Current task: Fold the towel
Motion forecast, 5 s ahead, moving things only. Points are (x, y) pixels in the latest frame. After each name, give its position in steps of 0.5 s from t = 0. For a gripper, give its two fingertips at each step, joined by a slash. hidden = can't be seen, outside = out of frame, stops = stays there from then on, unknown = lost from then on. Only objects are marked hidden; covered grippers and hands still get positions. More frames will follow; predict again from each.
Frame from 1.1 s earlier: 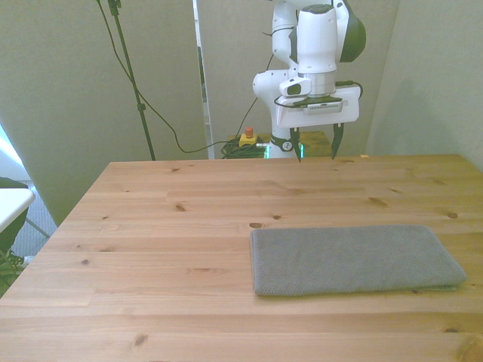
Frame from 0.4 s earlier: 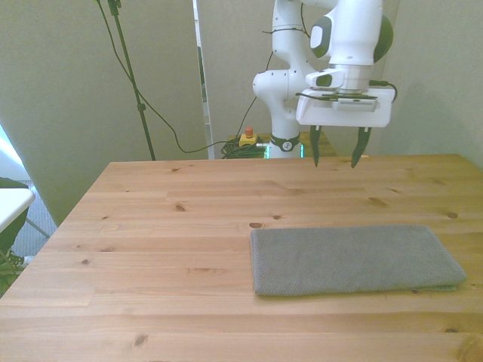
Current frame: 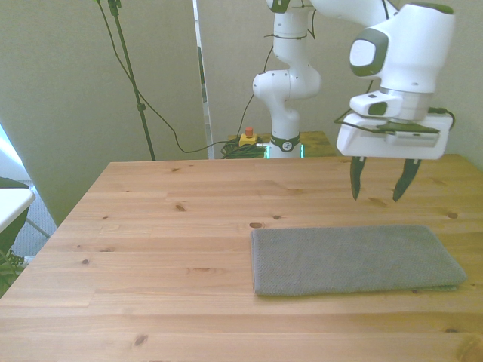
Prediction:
gray towel: (353, 260) (353, 260) (353, 260) (353, 260) (353, 260) (353, 260) (354, 260) (351, 260) (335, 257) (319, 255) (304, 252)
gripper: (356, 194)/(392, 196) (405, 220)/(437, 233) (424, 226)/(449, 242) (424, 230)/(446, 247) (402, 229)/(422, 249) (403, 233)/(423, 253) (408, 242)/(422, 254) (416, 249)/(421, 252) (402, 230)/(403, 230) (345, 212)/(345, 212) (290, 214)/(291, 214)

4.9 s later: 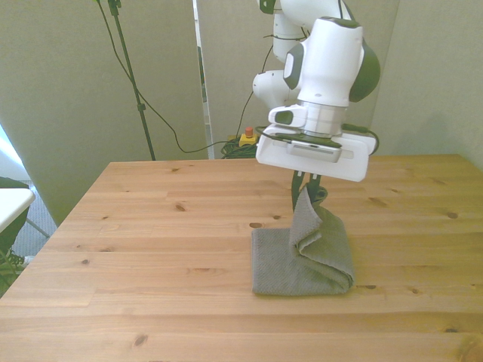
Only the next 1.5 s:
gray towel: (306, 253) (296, 252) (292, 252) (291, 255)
gripper: (299, 214)/(299, 214) (278, 212)/(279, 212) (282, 219)/(282, 219) (278, 223)/(279, 223)

